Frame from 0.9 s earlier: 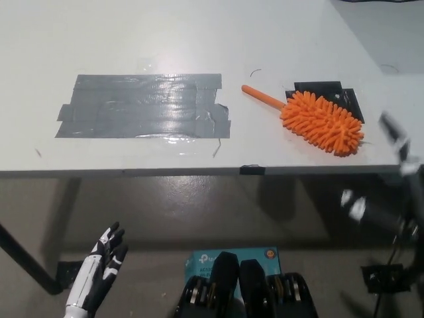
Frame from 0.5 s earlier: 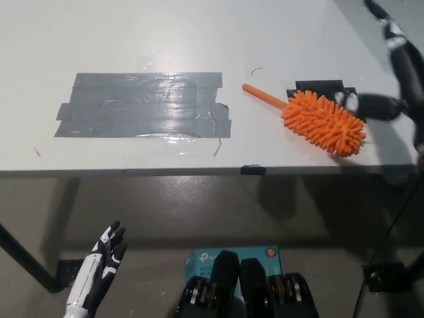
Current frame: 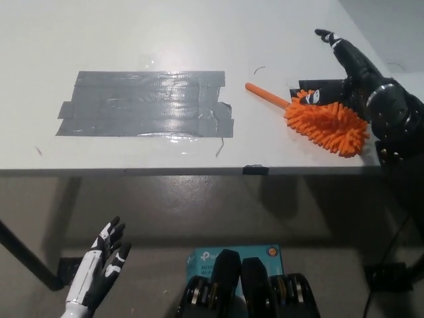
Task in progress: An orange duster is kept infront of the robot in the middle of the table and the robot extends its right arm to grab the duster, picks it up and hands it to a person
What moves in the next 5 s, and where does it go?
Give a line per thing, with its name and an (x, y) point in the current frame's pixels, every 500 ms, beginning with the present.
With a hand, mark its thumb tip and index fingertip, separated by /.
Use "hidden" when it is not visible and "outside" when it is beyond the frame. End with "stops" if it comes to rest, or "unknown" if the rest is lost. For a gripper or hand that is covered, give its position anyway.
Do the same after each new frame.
orange duster: (316, 120) (316, 120) (316, 120) (317, 111) (319, 108) (340, 107) (342, 111) (312, 99) (278, 93) (265, 78) (226, 25)
left robot hand: (129, 244)/(117, 217) (131, 241)/(116, 213) (131, 237)/(114, 208) (128, 232)/(112, 204) (122, 222)/(109, 196) (119, 219)/(108, 194) (120, 220)/(108, 195) (121, 221)/(109, 196) (124, 223)/(109, 197) stops
right robot hand: (301, 101)/(316, 31) (299, 131)/(311, 72) (303, 138)/(316, 85) (313, 128)/(315, 85) (314, 122)/(315, 83) (326, 107)/(333, 85) (332, 98)/(334, 87) (306, 84)/(305, 77) (275, 76)/(268, 71) (264, 61)/(253, 52) (261, 62)/(244, 46)
human hand: outside outside outside outside outside outside outside outside (267, 34)/(239, 45) (256, 37)/(240, 48) outside

